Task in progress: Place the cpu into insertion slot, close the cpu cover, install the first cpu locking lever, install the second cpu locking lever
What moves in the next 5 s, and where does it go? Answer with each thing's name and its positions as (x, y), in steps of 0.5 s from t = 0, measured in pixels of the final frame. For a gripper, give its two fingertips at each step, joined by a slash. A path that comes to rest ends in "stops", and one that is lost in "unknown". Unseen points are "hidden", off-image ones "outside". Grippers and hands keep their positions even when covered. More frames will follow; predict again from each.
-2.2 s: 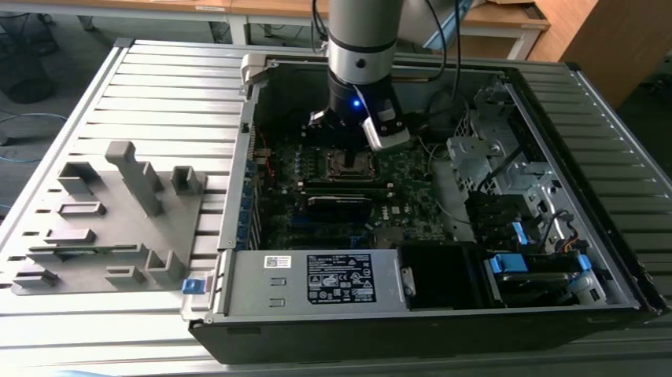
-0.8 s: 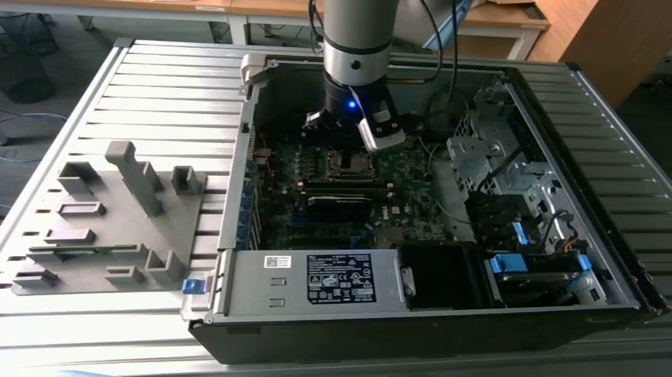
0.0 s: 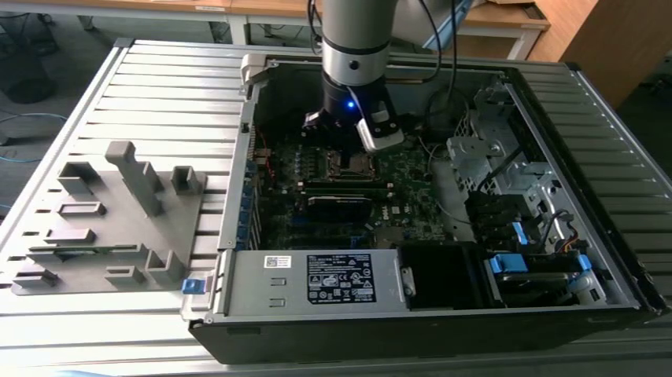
gripper: (350, 164)/(349, 163) (348, 164)/(347, 164) (347, 164)/(346, 164) (347, 166)/(346, 166) (344, 168)/(343, 168) (342, 170)/(341, 170) (341, 172)/(341, 172) (340, 174)/(340, 174) stops

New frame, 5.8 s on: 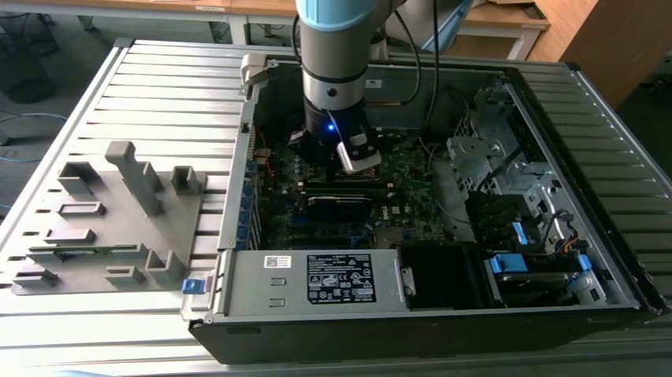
gripper: (336, 178)/(336, 178) (336, 178)/(335, 178) (335, 178)/(335, 178) (334, 176)/(334, 176) (334, 175)/(334, 175) (334, 175)/(334, 175) (333, 175)/(333, 175) (333, 174)/(333, 174) (334, 168)/(333, 168) (334, 160)/(334, 160) (335, 153)/(335, 153)

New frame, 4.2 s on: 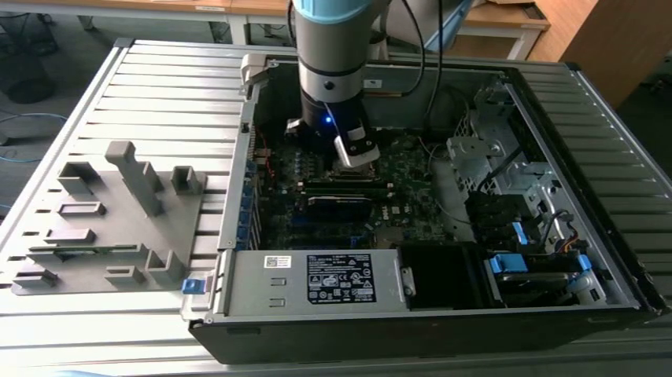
gripper: (334, 165)/(334, 165) (335, 157)/(334, 157) (335, 152)/(335, 152) (336, 152)/(335, 152) (340, 152)/(340, 152) (343, 152)/(343, 152) (344, 154)/(343, 154) (344, 156)/(343, 156) (344, 159)/(343, 159) (344, 162)/(344, 162) (344, 165)/(343, 165)

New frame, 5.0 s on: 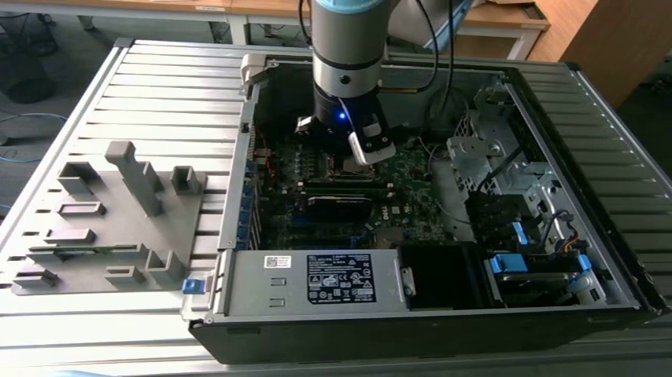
gripper: (344, 165)/(343, 165) (343, 170)/(342, 170) (341, 172)/(340, 172) (339, 173)/(339, 173) (337, 175)/(337, 175) (335, 178)/(335, 178) (334, 178)/(334, 178) stops

